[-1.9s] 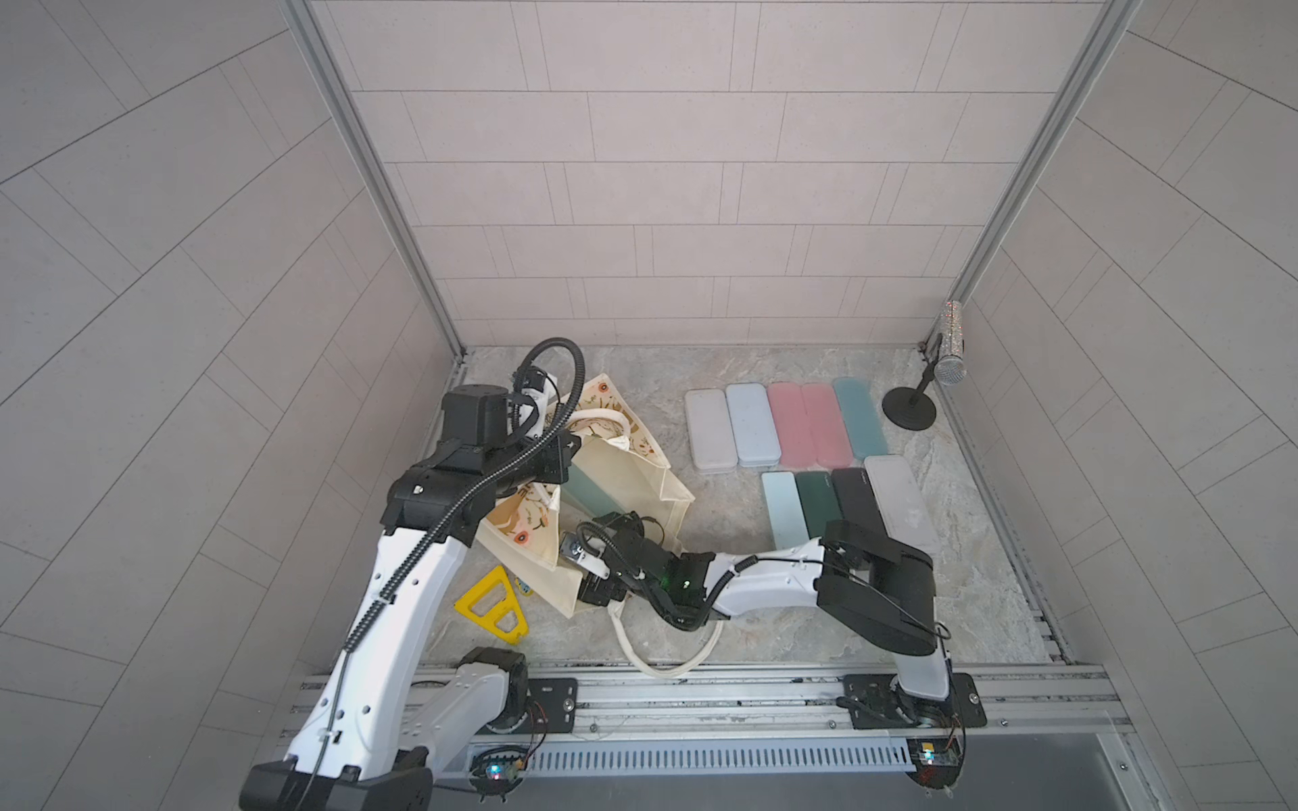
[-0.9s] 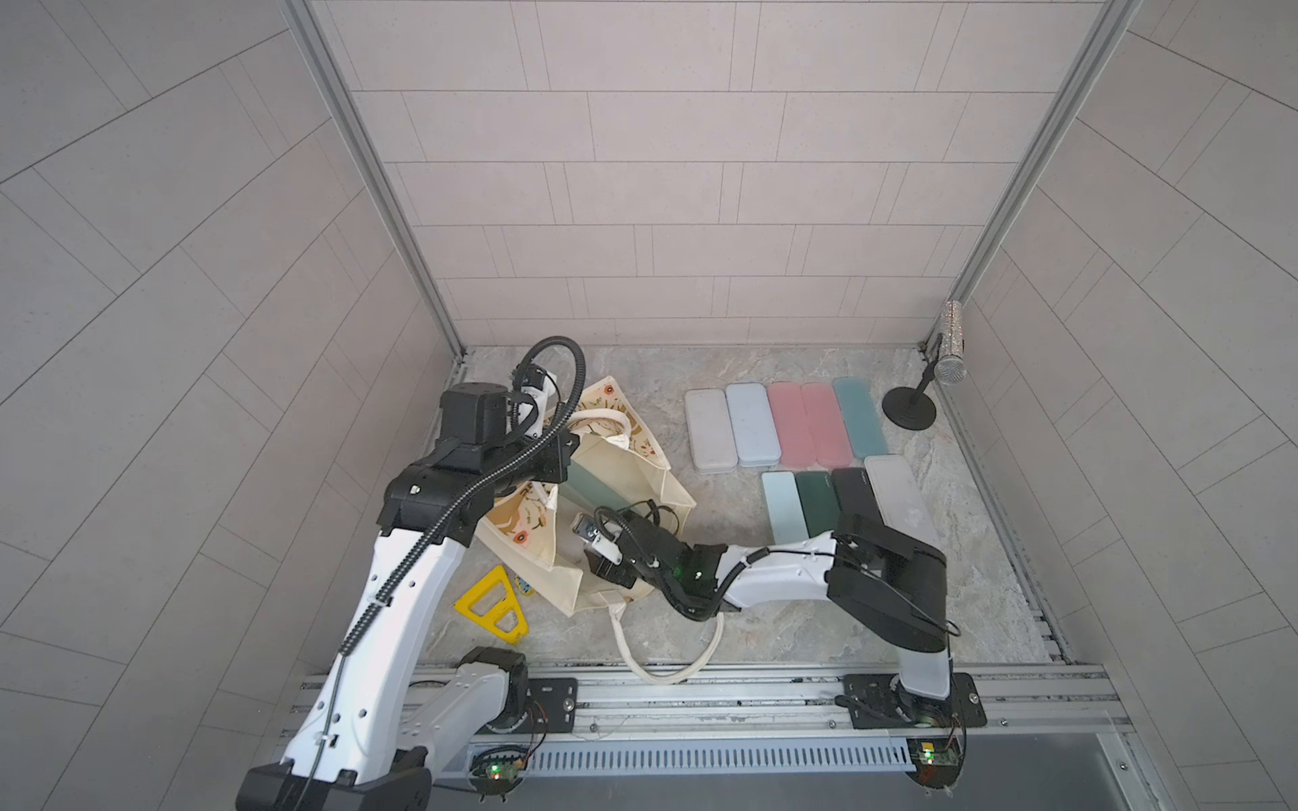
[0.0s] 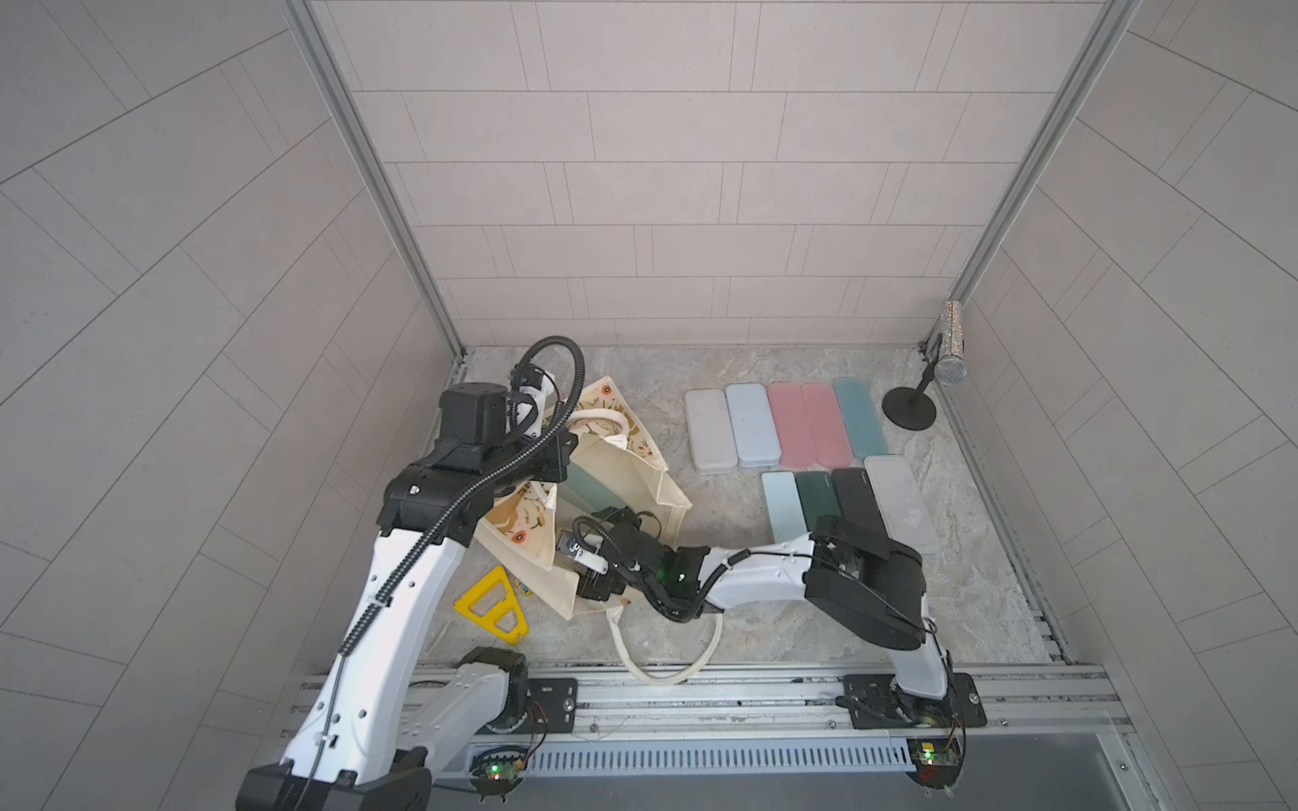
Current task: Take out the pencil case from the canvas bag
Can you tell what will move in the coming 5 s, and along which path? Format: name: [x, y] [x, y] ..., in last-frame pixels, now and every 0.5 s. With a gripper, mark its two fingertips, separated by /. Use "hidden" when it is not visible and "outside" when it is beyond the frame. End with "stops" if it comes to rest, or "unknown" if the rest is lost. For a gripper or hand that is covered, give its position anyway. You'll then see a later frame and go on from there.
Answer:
right gripper: [566, 572]/[584, 549] [560, 560]/[578, 539] [580, 564]/[598, 543] [623, 570]/[635, 549] [578, 574]/[594, 551] [569, 570]/[586, 548] [565, 568]/[583, 546] [578, 568]/[595, 547] [570, 568]/[586, 545] [562, 568]/[578, 543] [560, 564]/[576, 542]

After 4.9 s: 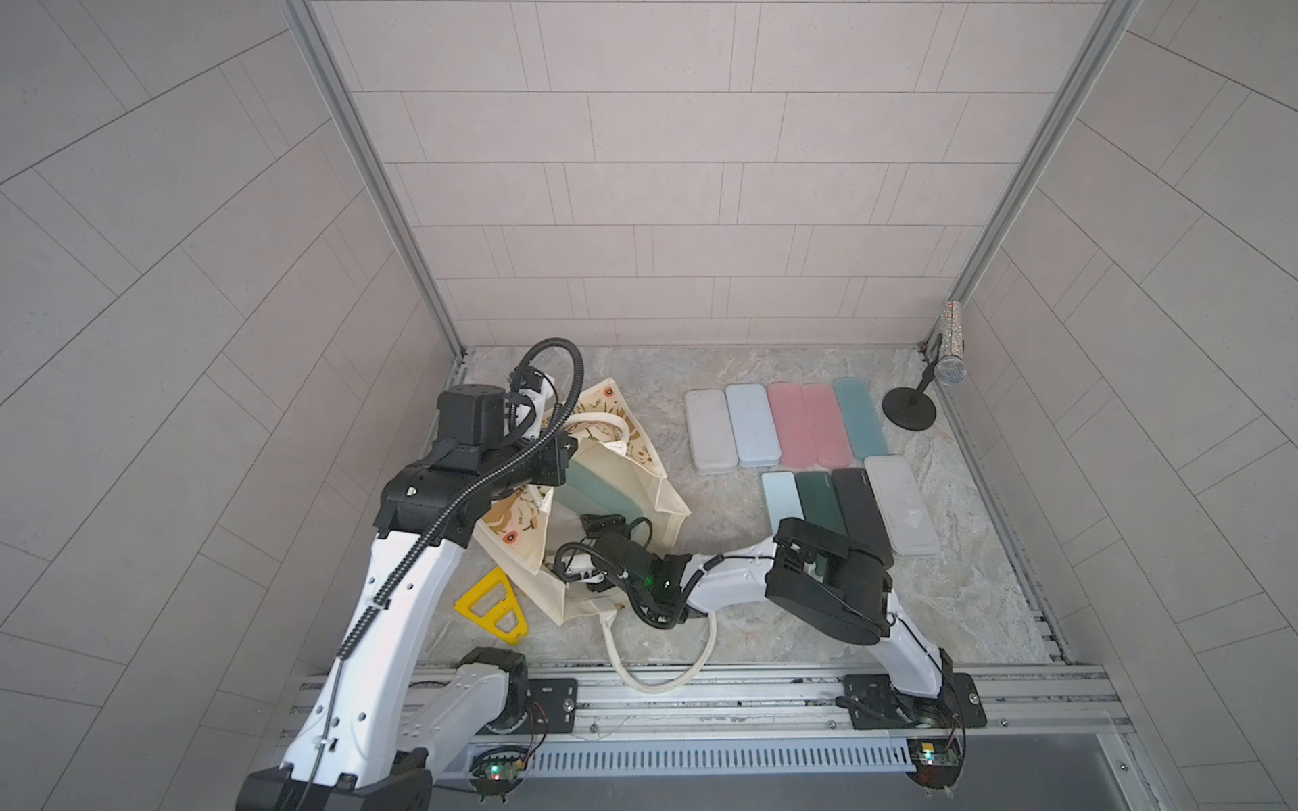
right gripper: [558, 564]/[574, 541] [568, 565]/[584, 543] [578, 567]/[594, 545] [590, 568]/[606, 547] [563, 577]/[581, 554] [549, 580]/[567, 552] [546, 570]/[564, 542] [544, 558]/[562, 531] [556, 551]/[572, 529] [584, 552]/[599, 531] [612, 553]/[625, 534]

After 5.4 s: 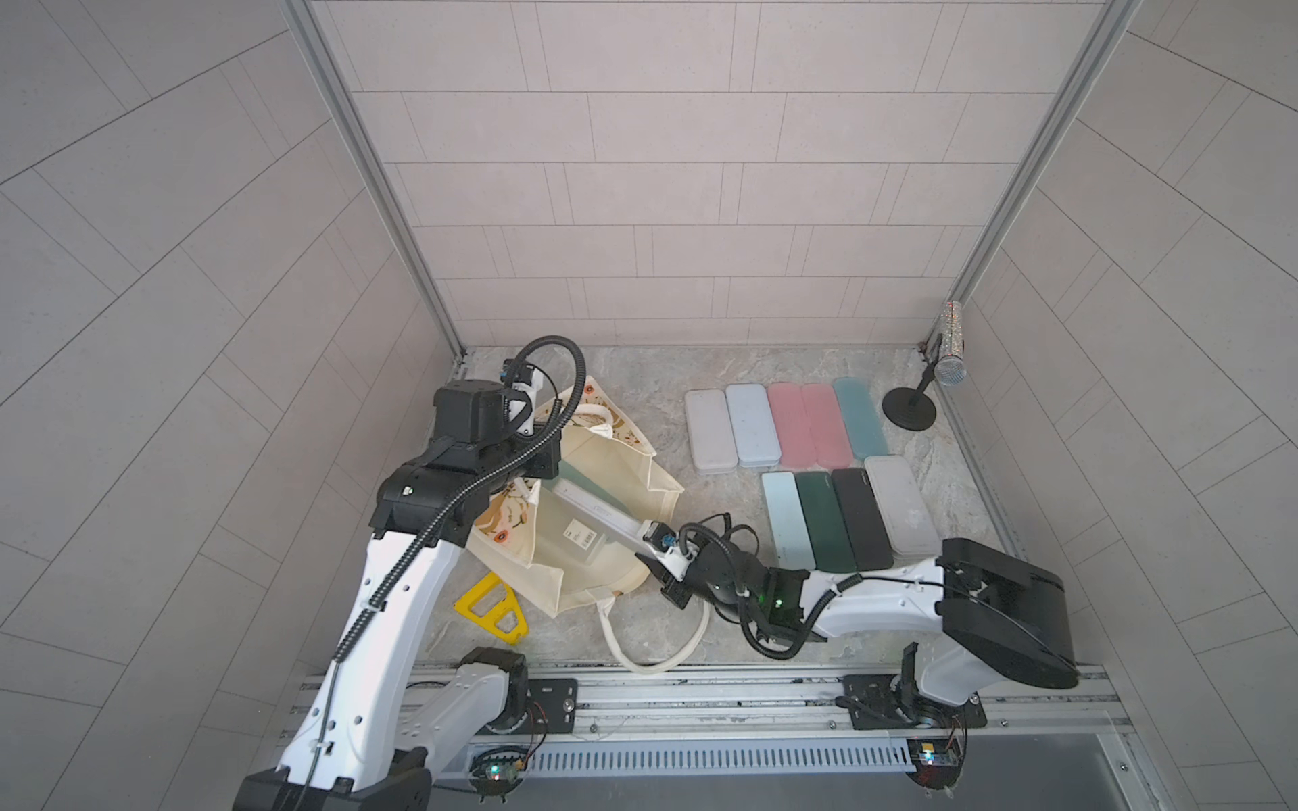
cream canvas tote bag: [572, 503] [548, 499] [531, 485] [544, 481] [541, 481] [538, 482] [535, 483] [539, 457] [541, 457] [527, 456] [514, 455]
frosted white pencil case: [604, 513] [669, 511] [738, 491] [720, 509] [722, 512] [724, 514] [726, 517] [714, 525] [707, 532] stops
clear pencil case with label: [570, 527] [548, 527] [531, 509] [539, 505] [536, 506] [533, 508] [529, 509] [534, 482] [537, 481] [524, 481] [511, 479]
teal pencil case: [588, 499] [562, 501] [544, 485] [556, 481] [553, 482] [550, 483] [548, 485] [549, 456] [553, 457] [538, 456] [524, 455]
left gripper: [539, 464]/[548, 460] [511, 460]/[519, 456] [493, 448]/[501, 444] [507, 446]/[515, 442] [506, 446]/[514, 442] [504, 446]/[512, 442] [503, 446]/[511, 442] [498, 414]/[506, 410] [499, 409]/[507, 405] [484, 407]/[492, 402] [469, 404]/[477, 400]
right gripper: [635, 554]/[647, 535] [692, 554]/[706, 535] [744, 535]/[763, 521] [736, 554]/[752, 537] [733, 555]/[751, 540] [731, 556]/[750, 543] [728, 558]/[748, 545] [715, 561]/[742, 559] [715, 550]/[743, 547] [690, 535]/[713, 526] [660, 523]/[678, 509]

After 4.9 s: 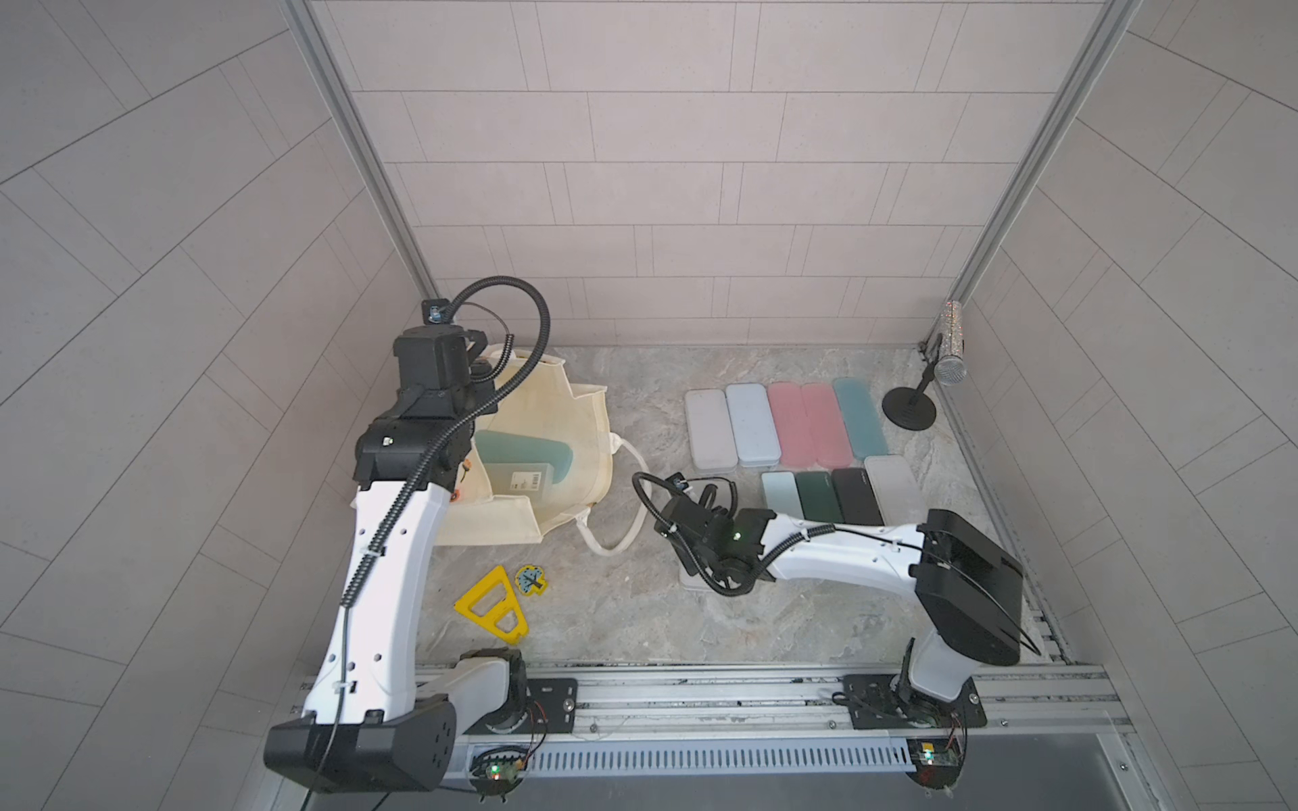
cream canvas tote bag: [513, 454] [517, 456] [517, 454] [521, 456] [535, 458] [548, 483] [558, 491] [576, 491] stops
frosted white pencil case: [704, 533] [704, 531] [714, 529] [734, 525] [746, 525] stops
clear pencil case with label: [511, 478] [513, 483] [515, 481] [517, 483] [535, 485] [533, 507] [539, 511] [562, 513] stops
teal pencil case: [523, 454] [525, 458] [527, 454] [531, 458] [550, 462] [552, 485] [558, 491] [584, 493] stops
left gripper: [468, 403]/[477, 399] [471, 405]/[479, 401] [471, 403]/[479, 399] [475, 405]/[483, 401] [487, 412]/[495, 408] [515, 448]/[523, 444] [531, 466]/[539, 462] [550, 468]/[558, 464] stops
right gripper: [663, 523]/[681, 509] [647, 523]/[665, 509] [667, 521]/[685, 507] [688, 517]/[706, 503] [708, 515]/[726, 501] [722, 499]/[746, 501] [684, 521]/[718, 519] [621, 570]/[649, 554] [593, 565]/[619, 546] [569, 558]/[594, 538] [548, 549]/[574, 529]

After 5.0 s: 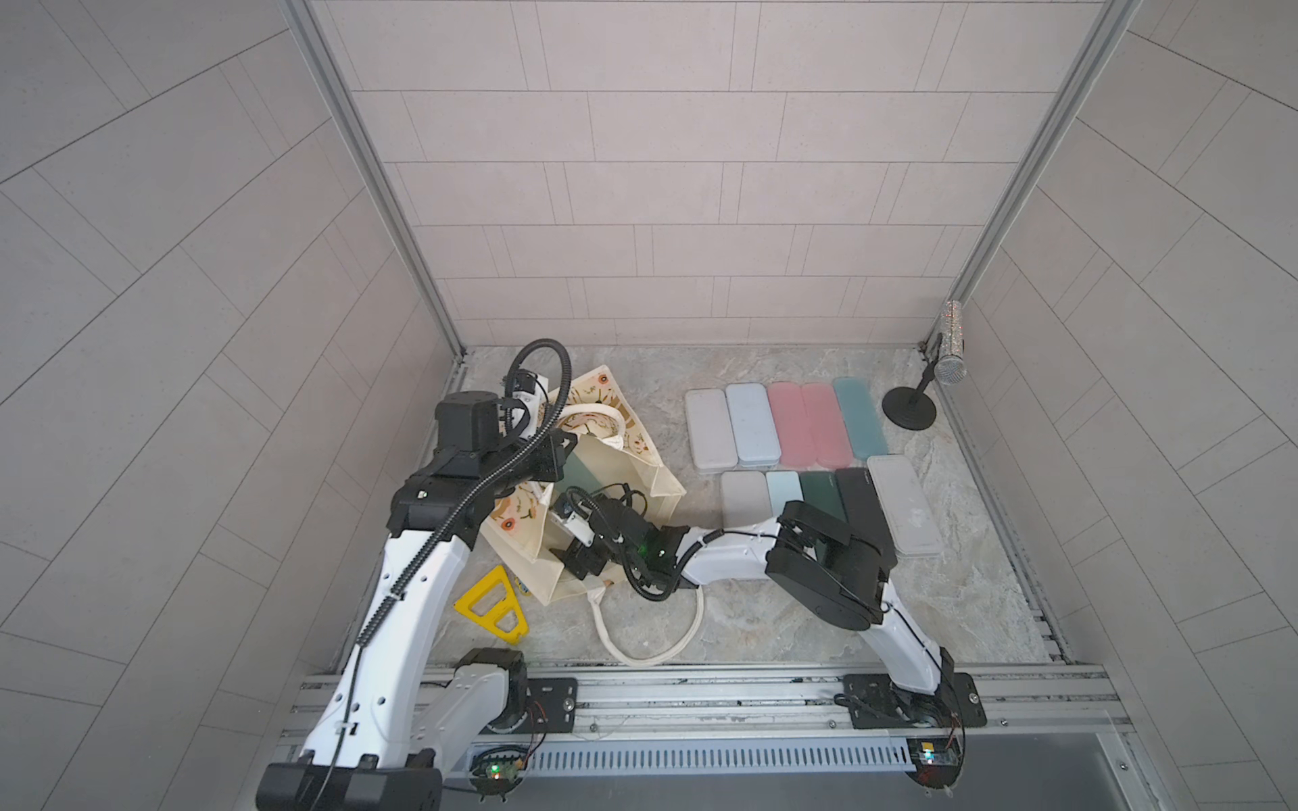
cream canvas tote bag: [578, 491] [578, 491] [578, 490] [578, 489] [579, 489] [580, 491] [580, 491] [580, 491] [574, 489] [559, 482] [546, 448]
clear pencil case with label: [564, 513] [564, 513] [564, 512] [564, 511] [565, 511] [566, 510] [566, 508] [567, 506] [591, 507] [650, 506] [704, 490]
teal pencil case: [586, 491] [586, 489] [585, 488] [584, 487] [584, 487] [584, 489] [584, 489] [582, 490] [576, 497] [562, 493] [554, 457]
left gripper: [552, 466]/[560, 462] [552, 466]/[560, 462] [551, 466]/[559, 461] [550, 464]/[559, 460] [552, 465]/[560, 461] [552, 466]/[560, 461] [552, 464]/[560, 460] [553, 463]/[561, 459] [543, 460]/[551, 456] [520, 447]/[528, 443] [504, 410]/[512, 406]
right gripper: [548, 549]/[574, 529] [544, 544]/[569, 523] [548, 543]/[571, 521] [553, 538]/[573, 517] [562, 536]/[580, 516] [565, 536]/[582, 516] [568, 533]/[584, 515] [580, 532]/[593, 515] [618, 540]/[630, 522] [679, 546]/[693, 528] [727, 536]/[741, 521]

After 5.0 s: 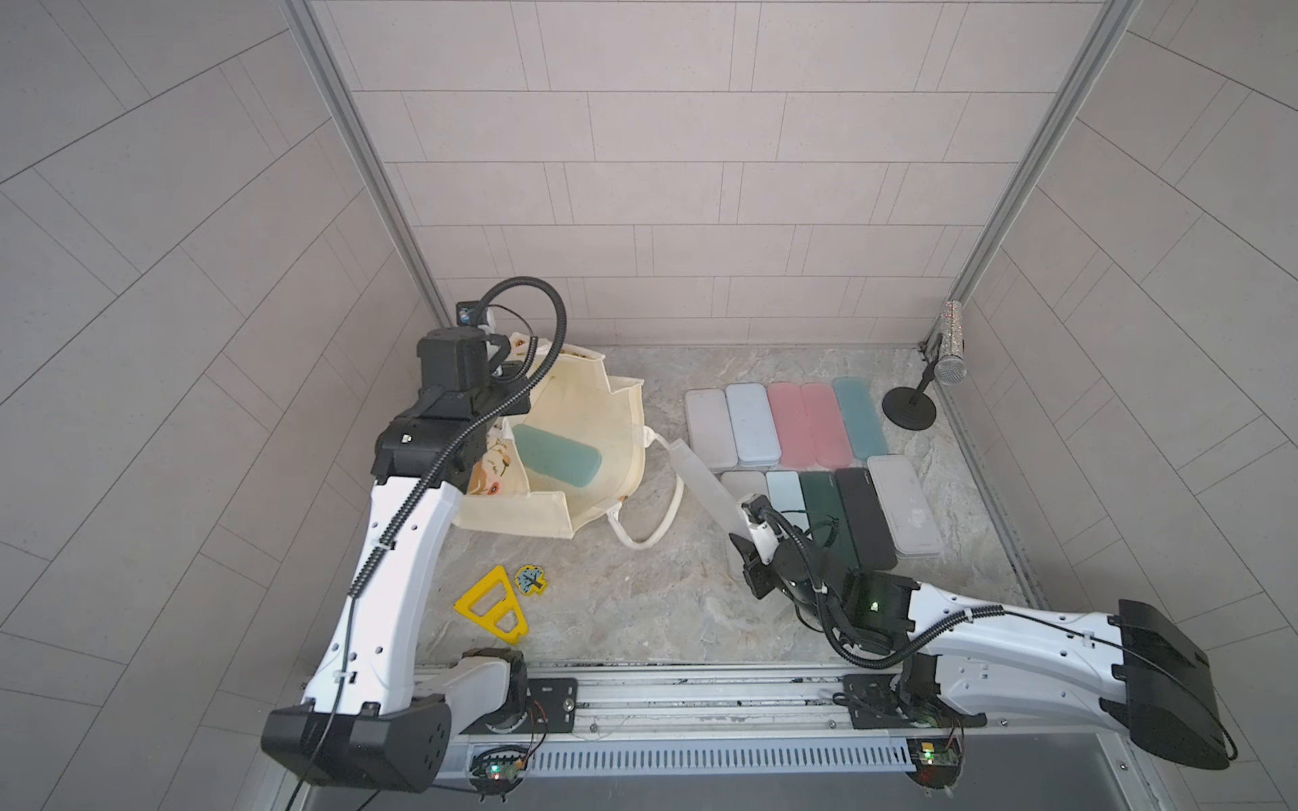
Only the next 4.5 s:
cream canvas tote bag: [546, 446] [530, 436] [530, 445] [531, 454] [530, 458] [527, 456] [525, 456] [517, 455] stops
clear pencil case with label: [708, 489] [721, 483] [719, 477] [717, 471] [710, 481] [704, 501] [704, 508] [695, 505] [687, 504] [684, 517]
teal pencil case: [554, 454] [538, 447] [538, 456] [538, 465] [537, 468] [535, 467] [533, 468] [525, 468] stops
left gripper: [503, 408]/[511, 403] [487, 397]/[495, 393] [486, 403]/[494, 399] [485, 408]/[493, 404] [482, 411]/[490, 407] [478, 410]/[486, 405] [472, 410]/[481, 406] [464, 411]/[472, 407] stops
right gripper: [730, 535]/[744, 521] [736, 529]/[752, 518] [729, 521]/[750, 515] [722, 513]/[748, 512] [711, 520]/[739, 522] [702, 539]/[730, 541] [700, 549]/[726, 548] [691, 548]/[716, 542] [683, 548]/[708, 537] [677, 549]/[710, 537]

